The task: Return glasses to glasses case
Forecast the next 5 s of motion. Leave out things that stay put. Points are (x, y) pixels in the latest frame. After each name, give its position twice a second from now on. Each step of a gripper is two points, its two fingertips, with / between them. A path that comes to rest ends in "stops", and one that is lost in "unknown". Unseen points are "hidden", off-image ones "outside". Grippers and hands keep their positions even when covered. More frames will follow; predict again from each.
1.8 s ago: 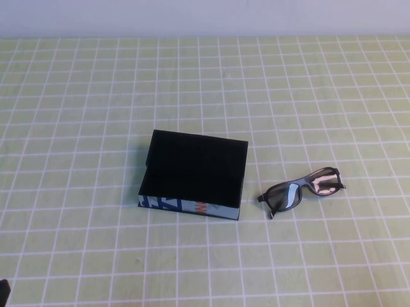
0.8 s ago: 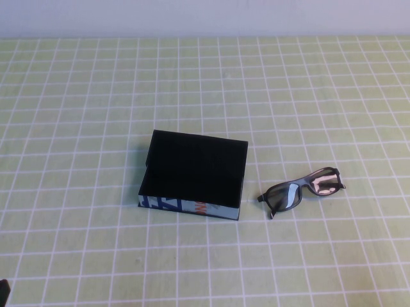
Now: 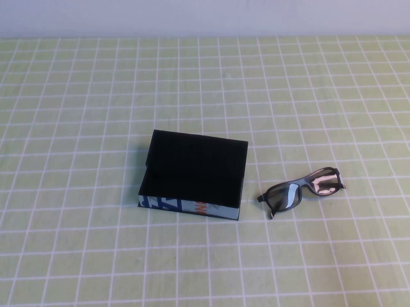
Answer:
black glasses: (302, 190) (302, 190) (302, 190) (302, 190) (302, 190) (302, 190) (304, 187) (306, 170) (224, 150) (197, 165) (191, 176)
left gripper: outside outside outside outside (17, 210)/(3, 185) (20, 221)/(5, 198) (21, 224)/(6, 202) (22, 228)/(8, 207) (24, 231)/(12, 211) stops
right gripper: outside outside outside outside (349, 188)/(336, 148) (315, 197)/(313, 167) (307, 196)/(306, 178) (304, 177)/(304, 169) (229, 153)/(231, 146) (201, 167)/(202, 160) (191, 176)/(193, 169)

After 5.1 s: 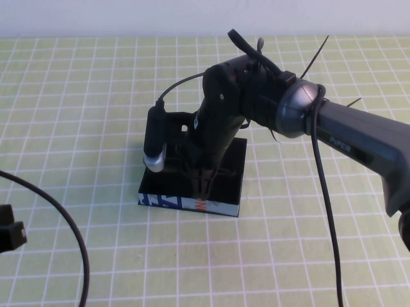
black glasses: (193, 177) (193, 184) (193, 185) (193, 185) (194, 188) (195, 191) hidden hidden hidden hidden hidden
black glasses case with printed sides: (193, 173) (193, 173) (193, 173) (193, 173) (195, 174) (198, 176) (192, 188) (189, 194) stops
left gripper: (24, 233)/(12, 214) (25, 235)/(12, 216) (28, 245)/(13, 219) (102, 221)/(99, 201) (135, 224)/(132, 202) (167, 226)/(165, 203) (136, 204)/(141, 179) (49, 190)/(67, 134) outside outside outside
right gripper: (192, 178)/(193, 171) (191, 182)/(194, 168) (184, 164)/(188, 152) (229, 103)/(218, 95) (225, 122)/(216, 115) (220, 140)/(215, 135) (191, 162)/(186, 156) (185, 175)/(180, 169) (188, 115)/(182, 106) (286, 24)/(278, 21) outside

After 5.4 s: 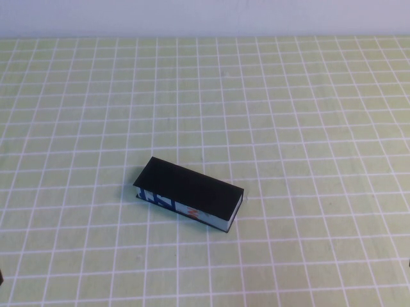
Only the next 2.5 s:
right gripper: outside (396, 295)/(399, 287) (393, 306)/(395, 303) outside outside outside

